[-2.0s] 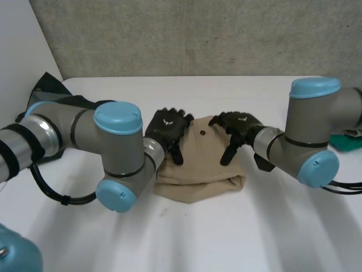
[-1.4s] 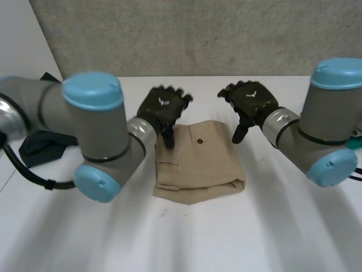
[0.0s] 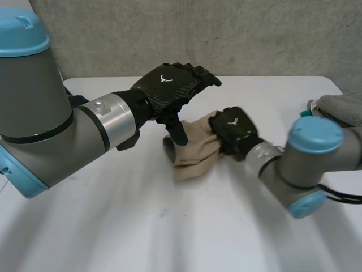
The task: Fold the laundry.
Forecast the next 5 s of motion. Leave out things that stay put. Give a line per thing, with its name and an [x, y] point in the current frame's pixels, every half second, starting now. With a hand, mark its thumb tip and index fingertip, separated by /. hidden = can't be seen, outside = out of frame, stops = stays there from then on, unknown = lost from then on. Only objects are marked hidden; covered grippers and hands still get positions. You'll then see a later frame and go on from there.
tan shorts: [203, 144] [244, 151] [300, 48] [333, 89] [346, 106] stops
dark navy shorts: [66, 121] [66, 121] [66, 121] [66, 121] [66, 121] [66, 121] [66, 121] [89, 113] [160, 161] [178, 179] [186, 190]
left hand: [183, 143]/[219, 84] [183, 148]/[220, 90] [184, 142]/[222, 80] [182, 148]/[217, 87] [162, 131]/[191, 68] [132, 97]/[150, 32] [88, 109]/[98, 72] [115, 125]/[122, 112] [180, 174]/[214, 125] [113, 180]/[128, 124] [107, 188]/[117, 136]
right hand: [221, 147]/[212, 124] [269, 159]/[256, 139] [327, 37]/[325, 12] outside outside outside [251, 164]/[227, 116] [262, 162]/[240, 113] [275, 151]/[257, 101] [245, 166]/[218, 122] [270, 220]/[236, 182]

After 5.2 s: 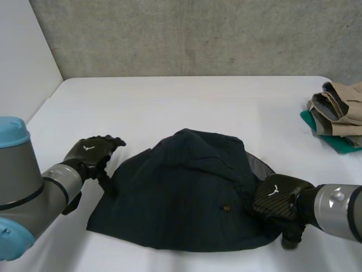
dark navy shorts: [190, 196] [193, 193] [195, 163] [199, 49] [195, 158] [194, 179] [194, 179] [193, 180] [194, 176] [195, 172] [195, 169]
left hand: [113, 194]/[124, 143] [120, 166]/[126, 152] [113, 114]/[120, 105] [89, 29]/[98, 17] [126, 209]/[134, 193] [118, 204]/[141, 147] [153, 148]/[165, 127] [144, 144]/[152, 131] [141, 174]/[149, 159] [137, 204]/[146, 186] [134, 233]/[143, 213]
right hand: [286, 245]/[251, 209] [259, 175]/[229, 134] [229, 141]/[216, 120] [253, 24]/[240, 5] [240, 190]/[227, 172] [254, 223]/[239, 205] [253, 223]/[238, 206] [253, 220]/[238, 202] [252, 210]/[238, 191] [251, 200]/[238, 181] [250, 190]/[239, 170]

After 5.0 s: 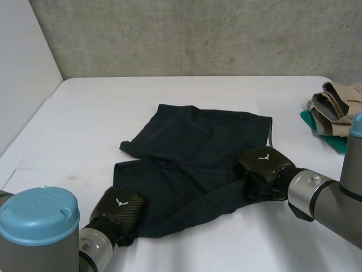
dark navy shorts: [195, 169] [197, 173] [199, 178] [206, 189] [218, 173] [222, 160] [222, 161] [234, 164] [222, 167] [206, 168] [205, 170]
left hand: [134, 233]/[143, 213] [127, 231]/[139, 209] [120, 228]/[134, 205] [126, 222]/[141, 199] [154, 153]/[163, 135] [166, 123]/[178, 78] [158, 158]/[176, 100] [151, 161]/[166, 106] [158, 148]/[171, 89] [175, 150]/[189, 90] [178, 179]/[189, 128]
right hand: [250, 190]/[239, 170] [263, 202]/[251, 181] [277, 214]/[263, 193] [291, 223]/[276, 201] [287, 174]/[276, 154] [289, 146]/[280, 107] [292, 181]/[284, 153] [313, 164]/[302, 141] [270, 151]/[257, 114] [227, 154]/[213, 104] [240, 171]/[224, 131]

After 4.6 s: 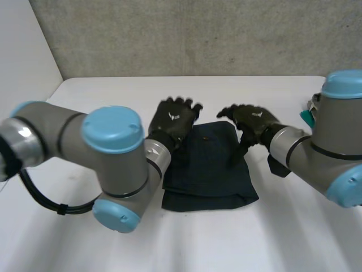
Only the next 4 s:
tan shorts: [346, 107] [346, 107] [346, 107] [346, 107] [346, 107] [346, 107] [346, 107] [346, 112] [345, 118]
dark navy shorts: [206, 168] [205, 170] [205, 170] [201, 168] [209, 156] [224, 153] [275, 78] [328, 65] [347, 104]
left hand: [183, 164]/[200, 107] [177, 183]/[186, 134] [182, 155]/[221, 91] [183, 162]/[222, 100] [185, 161]/[222, 101] [184, 160]/[221, 99] [184, 160]/[222, 99] [185, 162]/[223, 101] [185, 164]/[223, 104]
right hand: [232, 163]/[218, 116] [242, 173]/[225, 134] [235, 204]/[215, 152] [214, 190]/[197, 145] [223, 164]/[212, 141] [240, 158]/[229, 137] [301, 87]/[293, 63] outside outside

